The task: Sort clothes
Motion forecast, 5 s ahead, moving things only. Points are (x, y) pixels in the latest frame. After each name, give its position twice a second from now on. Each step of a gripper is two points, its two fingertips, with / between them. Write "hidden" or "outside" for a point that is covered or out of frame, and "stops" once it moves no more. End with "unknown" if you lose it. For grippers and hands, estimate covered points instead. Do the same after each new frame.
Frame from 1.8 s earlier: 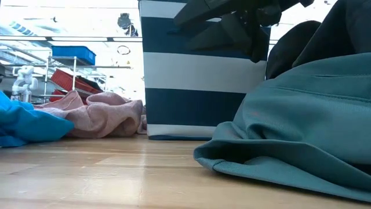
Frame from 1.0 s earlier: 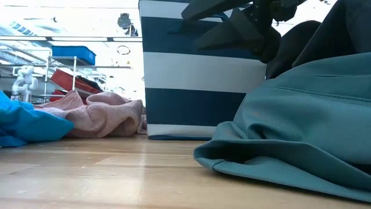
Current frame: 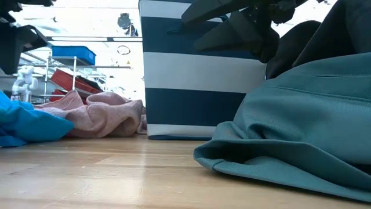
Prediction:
bright blue garment: (28, 121) (28, 122) (30, 124) (40, 106) (49, 78) hidden hidden hidden hidden hidden hidden
navy and white striped fabric bin: (205, 70) (205, 70) (205, 70) (205, 70) (205, 70) (205, 70) (205, 70) (205, 70) (205, 70) (200, 70) (193, 70)
left gripper: (0, 96)/(5, 87) (0, 109)/(3, 104) (0, 111)/(2, 108) (0, 102)/(2, 99) outside outside outside outside outside outside (150, 45)/(155, 38)
right gripper: (182, 20)/(194, 46) (181, 40)/(189, 63) (184, 54)/(189, 74) (189, 52)/(193, 74) (193, 49)/(196, 73) (196, 48)/(197, 72) (195, 47)/(198, 73) (196, 50)/(197, 73) outside outside outside

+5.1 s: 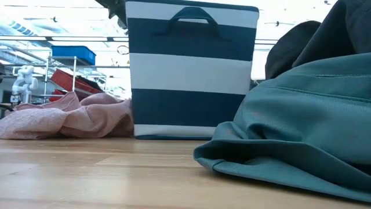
pink linen shirt: (75, 118) (75, 118) (75, 118) (75, 118) (75, 118) (75, 118) (76, 119) (78, 114) (74, 91) (64, 68) (68, 67)
navy and white striped fabric bin: (191, 70) (191, 70) (191, 70) (191, 70) (191, 70) (191, 70) (196, 71) (200, 71) stops
left gripper: (150, 45)/(155, 38) (148, 42)/(160, 31) (146, 29)/(157, 20) (126, 34)/(135, 28) (89, 64)/(96, 61) (95, 97)/(103, 91) (96, 107)/(102, 104) (97, 96)/(101, 94) (97, 69)/(100, 67) outside outside
right gripper: outside outside outside outside outside (250, 12)/(250, 4) (255, 18)/(256, 10) (257, 22)/(259, 13) (257, 22)/(258, 13) (254, 16)/(255, 8) (249, 9)/(251, 2)

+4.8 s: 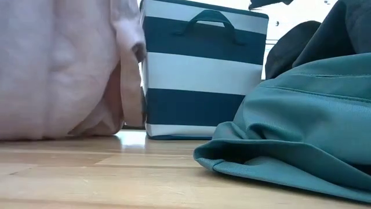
pink linen shirt: (67, 66) (69, 67) (69, 67) (69, 67) (70, 66) (77, 64) (238, 35) (275, 24) (271, 26) (277, 31) (277, 34)
right gripper: (249, 9)/(251, 2) outside outside outside outside outside outside outside outside (214, 3)/(223, 5) outside

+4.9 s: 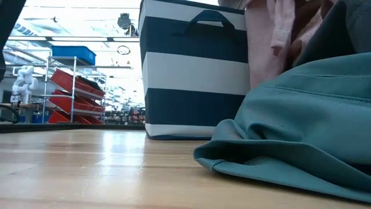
pink linen shirt: (281, 33) (264, 38) (228, 44) (196, 40) stops

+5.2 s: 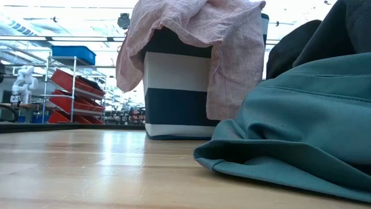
pink linen shirt: (199, 39) (199, 39) (208, 33) (158, 9) (136, 17) (148, 28) (151, 29) (149, 31) stops

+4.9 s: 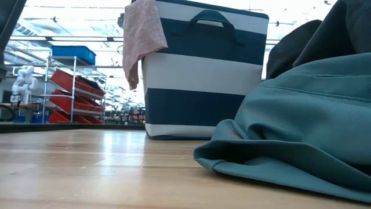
pink linen shirt: (147, 33) (147, 33) (147, 33) (147, 33) (147, 32) (131, 29) hidden hidden hidden hidden hidden
left gripper: outside outside (122, 41)/(129, 36) (127, 44)/(134, 36) (138, 38)/(142, 33) (141, 13)/(144, 10) (152, 16)/(155, 13) (166, 27)/(169, 24) (177, 44)/(181, 41) (183, 67)/(188, 64) (183, 80)/(190, 75)

